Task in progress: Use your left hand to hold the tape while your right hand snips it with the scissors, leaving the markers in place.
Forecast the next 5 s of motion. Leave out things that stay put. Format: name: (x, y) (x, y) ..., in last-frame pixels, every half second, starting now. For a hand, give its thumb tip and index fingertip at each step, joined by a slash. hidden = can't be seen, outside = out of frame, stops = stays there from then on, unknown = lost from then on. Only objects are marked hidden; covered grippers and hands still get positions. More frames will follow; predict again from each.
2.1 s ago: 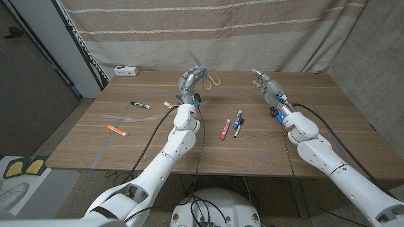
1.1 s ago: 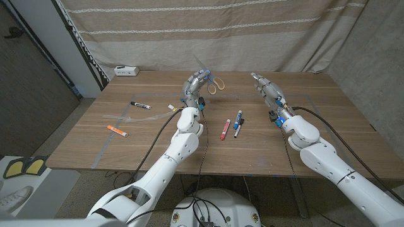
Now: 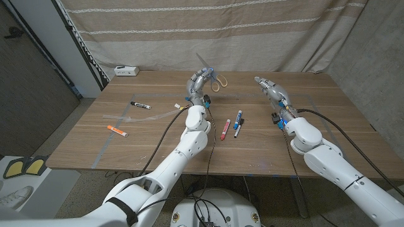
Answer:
scissors with grey and yellow handles: (213, 75) (217, 74) (218, 73) (220, 72) (222, 72) (224, 72) (225, 72) (226, 72) (228, 72) stops
left hand: (208, 69)/(211, 69) (212, 68)/(215, 67) (213, 67)/(217, 66) (215, 66)/(218, 66) (217, 66)/(221, 66) (220, 66)/(223, 65) (221, 66)/(224, 65) (222, 66)/(225, 65) (223, 66)/(226, 65) stops
right hand: (263, 89)/(256, 78) (263, 91)/(254, 80) (255, 88)/(249, 81) (248, 86)/(246, 81) (243, 85)/(243, 81) (242, 85)/(243, 81) (242, 85)/(244, 81) (241, 85)/(244, 79) (240, 85)/(243, 77) stops

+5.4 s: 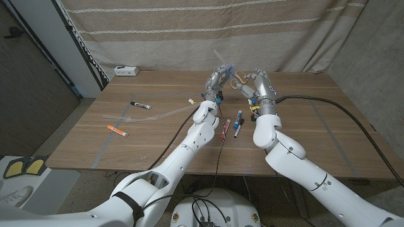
scissors with grey and yellow handles: (232, 73) (233, 73) (234, 73) (235, 73) (237, 73) (238, 74) (240, 74) (242, 75) stops
left hand: (227, 67)/(230, 66) (228, 67)/(231, 66) (229, 67)/(232, 66) (229, 67)/(233, 66) (231, 68)/(235, 66) (233, 68)/(237, 67) (235, 68)/(238, 67) (236, 69)/(240, 68) stops
right hand: (237, 85)/(245, 77) (236, 86)/(246, 78) (235, 86)/(246, 79) (237, 87)/(247, 80) (239, 87)/(248, 80) (241, 87)/(250, 80) (243, 87)/(252, 80) (244, 87)/(254, 80) stops

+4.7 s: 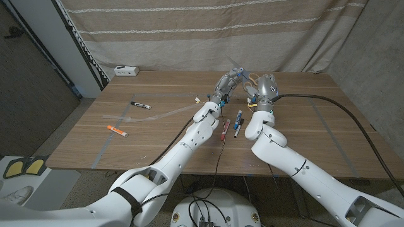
left hand: (239, 70)/(242, 69) (239, 70)/(242, 69) (238, 70)/(242, 69) (238, 70)/(242, 69) (236, 70)/(241, 71) (235, 68)/(241, 71) (232, 65)/(238, 72) (229, 65)/(235, 72) (227, 65)/(232, 71) (225, 66)/(230, 71) (224, 66)/(228, 72)
right hand: (247, 88)/(256, 81) (246, 88)/(256, 81) (246, 88)/(255, 81) (246, 87)/(255, 82) (246, 87)/(254, 83) (247, 86)/(255, 83) (247, 86)/(256, 83) (247, 86)/(256, 82) (247, 85)/(255, 82) (246, 85)/(253, 82) (245, 85)/(247, 82)

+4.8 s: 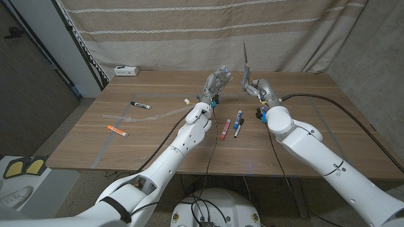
right hand: (246, 86)/(251, 83) (244, 84)/(240, 82) (246, 84)/(240, 81) (247, 82)/(241, 79) (249, 81)/(243, 77) (250, 79)/(244, 76) (249, 78)/(242, 77) (247, 76)/(237, 82) (244, 74)/(232, 87) (243, 73)/(230, 88) (242, 71)/(227, 90)

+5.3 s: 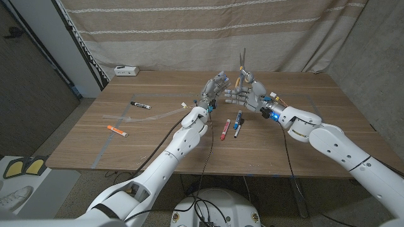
left hand: (222, 72)/(227, 76) (220, 73)/(225, 76) (219, 73)/(223, 77) (217, 74)/(220, 78) (215, 74)/(219, 78) (213, 73)/(216, 77) (211, 73)/(213, 76) (211, 76)/(212, 77) (213, 79)/(211, 79) (212, 84)/(210, 83) (208, 88)/(207, 86)

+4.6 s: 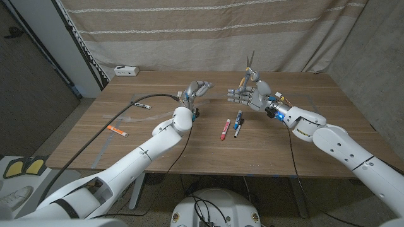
left hand: (211, 85)/(210, 84) (208, 88)/(206, 86) (208, 90)/(205, 88) (210, 93)/(206, 90) (211, 95)/(207, 93) (211, 97)/(206, 94) (210, 99)/(206, 96) (211, 100)/(206, 97) stops

